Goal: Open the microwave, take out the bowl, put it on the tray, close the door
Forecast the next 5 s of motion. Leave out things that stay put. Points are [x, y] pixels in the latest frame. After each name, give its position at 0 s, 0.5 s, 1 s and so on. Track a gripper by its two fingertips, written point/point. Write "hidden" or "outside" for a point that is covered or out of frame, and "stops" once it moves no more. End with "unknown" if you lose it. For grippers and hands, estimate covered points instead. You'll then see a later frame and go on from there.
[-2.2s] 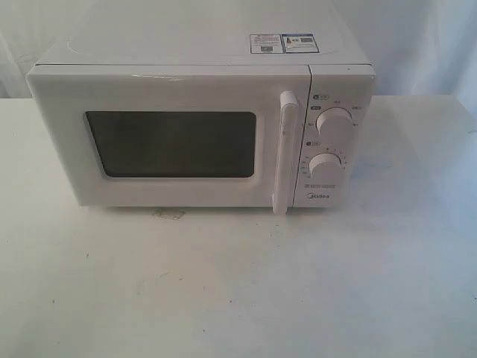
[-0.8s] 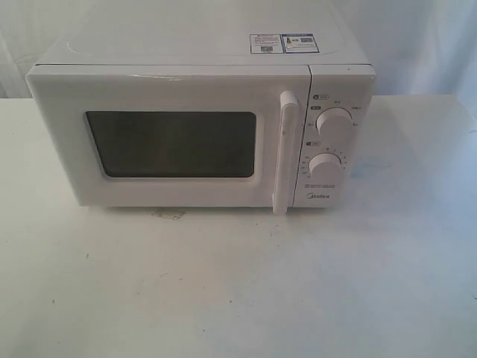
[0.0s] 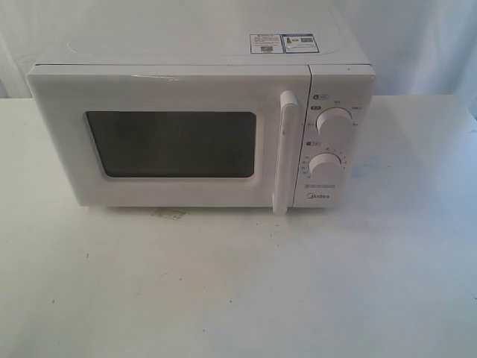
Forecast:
white microwave door: [174, 134] [174, 134] [174, 134] [174, 134] [174, 134] [174, 134] [174, 134] [174, 134] [173, 134] [170, 143] [168, 148]
robot's right gripper: outside outside [422, 116]/[422, 116] [301, 172]/[301, 172] [308, 182]/[312, 178] [301, 187]/[328, 161] [287, 170]/[312, 142] [271, 154]/[290, 131] [264, 144]/[277, 130] [252, 165]/[257, 152] [248, 178]/[252, 169]

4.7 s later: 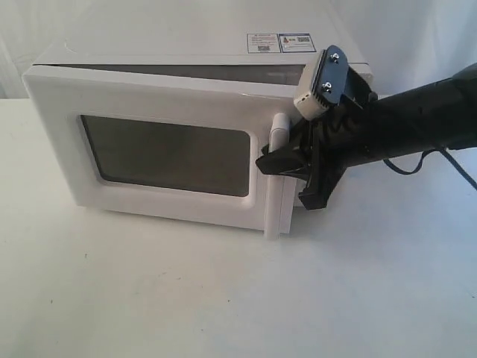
white microwave door: [169, 146] [168, 149] [169, 148] [170, 147] [173, 142] [174, 141] [169, 155] [162, 175] [110, 222] [62, 223] [43, 224]
robot's right gripper: [250, 170]/[254, 159] [246, 186]/[254, 166] [254, 200]/[267, 180] [278, 201]/[294, 188] [316, 175]/[330, 165] [332, 113]/[332, 113] [296, 116]/[296, 116] [284, 224]/[284, 224] [290, 159]/[290, 159] [203, 191]/[203, 191] [131, 160]/[131, 160]

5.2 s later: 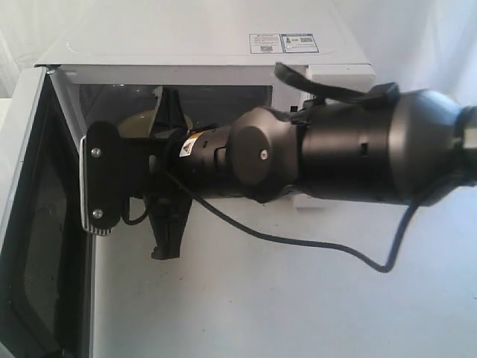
robot's right gripper: [127, 181]/[127, 181] [111, 196]/[111, 196] [180, 159]/[180, 159] [130, 145]/[130, 145] [132, 180]/[131, 176] [130, 204]/[125, 161] [132, 185]/[131, 142] [132, 174]/[131, 133] [142, 173]/[142, 136] [142, 169]/[145, 132] [139, 167]/[143, 131]

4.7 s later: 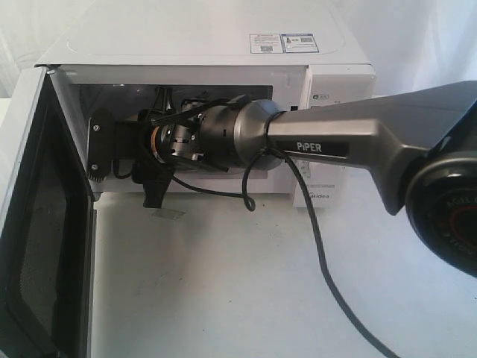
cream bowl: [154, 136] [154, 136] [154, 136] [157, 135] [161, 125] hidden hidden hidden hidden [363, 268] [360, 255]
robot's right gripper: [141, 168]/[144, 132] [140, 166]/[144, 130] [144, 175]/[148, 139] [141, 165]/[145, 135] [152, 157]/[153, 150] [149, 162]/[150, 160] [141, 164]/[141, 161] [144, 179]/[145, 176] [211, 267]/[213, 264] [326, 306]/[328, 304] [321, 277]/[325, 275]

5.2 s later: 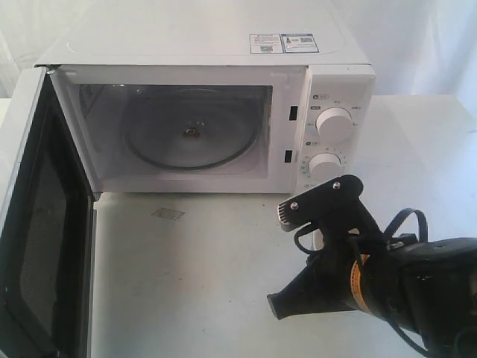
cream bowl: [359, 250] [365, 254] [379, 252] [381, 252] [386, 253] [389, 253] [397, 255] [400, 257] stops
robot's right gripper: [313, 266]/[316, 264] [328, 279]/[331, 278] [343, 271]/[346, 269] [343, 271]/[349, 267] [354, 267]/[369, 257] [336, 276]/[365, 256] [321, 235]/[358, 217] [285, 202]/[285, 202] [309, 118]/[309, 118] [331, 129]/[331, 129] [307, 153]/[307, 153]

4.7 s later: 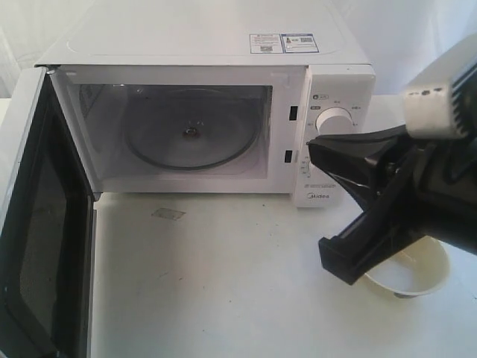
white microwave door: [43, 224] [43, 224] [100, 200] [165, 166] [171, 144] [173, 137] stops
robot's right gripper: [311, 149]/[311, 149] [304, 153]/[304, 153] [299, 153]/[299, 153] [241, 162]/[241, 162] [231, 133]/[231, 133] [243, 107]/[243, 107] [248, 104]/[248, 104] [256, 54]/[256, 54] [256, 53]/[256, 53] [275, 17]/[275, 17] outside

